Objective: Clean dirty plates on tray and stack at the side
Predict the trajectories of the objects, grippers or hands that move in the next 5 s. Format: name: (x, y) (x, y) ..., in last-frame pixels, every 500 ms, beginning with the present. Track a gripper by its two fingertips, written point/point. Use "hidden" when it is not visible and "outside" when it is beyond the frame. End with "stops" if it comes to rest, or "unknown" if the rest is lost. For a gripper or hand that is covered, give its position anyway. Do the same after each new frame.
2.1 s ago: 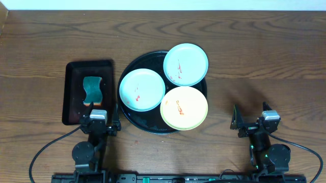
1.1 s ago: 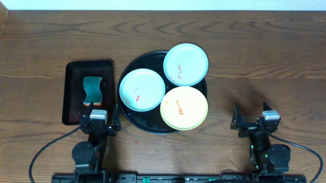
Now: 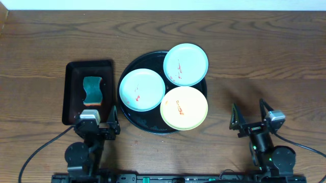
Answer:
robot's left gripper: (92, 106)/(114, 106) (92, 98)/(114, 98) (92, 89)/(114, 89) (98, 87)/(118, 86) (80, 84)/(101, 80) (68, 86)/(90, 80) (69, 86)/(90, 81) (75, 89)/(95, 85) (85, 88)/(98, 86) (90, 93)/(98, 92) (93, 92)/(94, 92)
robot's right gripper: (234, 103)/(259, 99) (231, 91)/(257, 86) (223, 86)/(247, 83) (210, 72)/(227, 69) (173, 69)/(183, 68) (160, 83)/(168, 82) (159, 85)/(163, 84) (162, 85)/(162, 85) stops

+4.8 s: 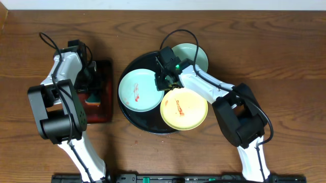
green and orange sponge: (93, 93) (93, 86) (127, 86) (135, 90) (135, 87) (135, 93) (133, 96) (140, 96) (135, 96) (146, 97) (145, 97)
robot's left gripper: (93, 93)/(95, 93) (90, 84)/(91, 84) (126, 83)/(127, 82) (135, 86)/(136, 85) (134, 84)/(135, 84) (138, 96)/(140, 96) (131, 95)/(132, 95) (139, 92)/(140, 92) (132, 98)/(133, 98) (145, 90)/(146, 90) (130, 97)/(131, 97)

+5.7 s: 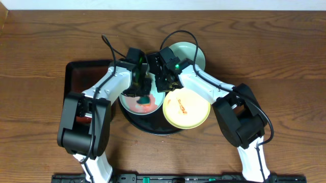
green and orange sponge: (144, 96) (128, 94) (129, 91) (124, 90) stops
light blue plate: (142, 94) (142, 92) (142, 92) (146, 89) (157, 81) (164, 72) (164, 62) (166, 66) (182, 72) (221, 79) (235, 88)
robot's left gripper: (142, 92)/(144, 92) (122, 93)/(124, 93) (127, 87)/(129, 87) (122, 86)/(124, 86) stops
robot's right gripper: (164, 87)/(164, 87) (163, 87)/(163, 87) (163, 87)/(163, 87) (165, 88)/(165, 88) (182, 74)/(182, 74) (184, 66)/(184, 66) (186, 62)/(186, 62) (188, 62)/(188, 62) (201, 66)/(201, 66) (256, 75)/(256, 75) (257, 95)/(257, 95)

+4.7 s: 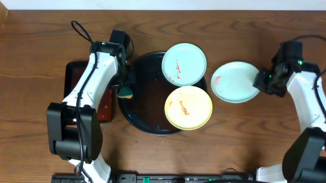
green and orange sponge: (124, 90) (124, 90) (124, 90) (124, 90) (124, 90) (124, 90) (125, 90) (128, 91) (131, 93) (144, 103) (151, 106)
light blue plate: (236, 82) (234, 89) stops
yellow plate: (188, 108) (188, 108) (188, 108) (188, 108) (188, 107) (175, 104) (158, 104) stops
robot's left gripper: (123, 84)/(124, 84) (123, 84)/(124, 84) (123, 84)/(124, 84) (123, 84)/(124, 84) (123, 84)/(124, 84) (123, 84)/(124, 84) (123, 84)/(124, 84) (125, 85)/(126, 85) (130, 90)/(131, 89) (148, 101)/(149, 101) (150, 101)/(151, 101)
robot's right gripper: (260, 88)/(260, 88) (254, 97)/(257, 99) (235, 93)/(242, 95) (210, 100)/(218, 99) (209, 104)/(209, 104) (196, 96)/(196, 96) (179, 105)/(179, 105) (180, 102)/(184, 102) (180, 102)/(180, 102) stops

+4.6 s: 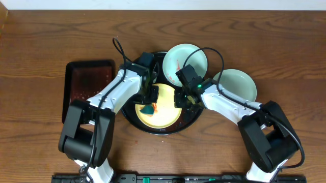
green and orange sponge: (148, 106) (151, 106) (155, 106) (158, 106) (159, 108) (159, 110) (149, 110) (157, 112) (148, 106) (145, 105) (143, 104)
robot's left gripper: (149, 102)/(150, 102) (153, 103)/(154, 103) (149, 94)/(150, 94) (159, 104)/(160, 104) (142, 100)/(144, 100) (161, 106)/(162, 106) (148, 109)/(149, 109) (160, 106)/(161, 107) (144, 104)/(145, 104) (160, 113)/(161, 114) (149, 103)/(150, 103)

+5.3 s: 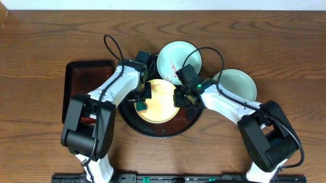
green and orange sponge: (141, 103) (134, 99) (127, 95) stops
yellow plate: (157, 101) (158, 103) (159, 105) (157, 105) (155, 105) (168, 97) (181, 89) (192, 81) (191, 81) (190, 89) (187, 98)
robot's left gripper: (137, 100)/(138, 99) (124, 89)/(126, 88) stops
robot's right gripper: (179, 101)/(179, 101) (180, 102)/(180, 102) (193, 98)/(193, 98) (178, 102)/(186, 101) (178, 107)/(178, 107) (193, 96)/(193, 96) (207, 91)/(207, 91) (211, 83)/(211, 83) (214, 81)/(214, 81) (211, 91)/(211, 91) (211, 92)/(211, 92)

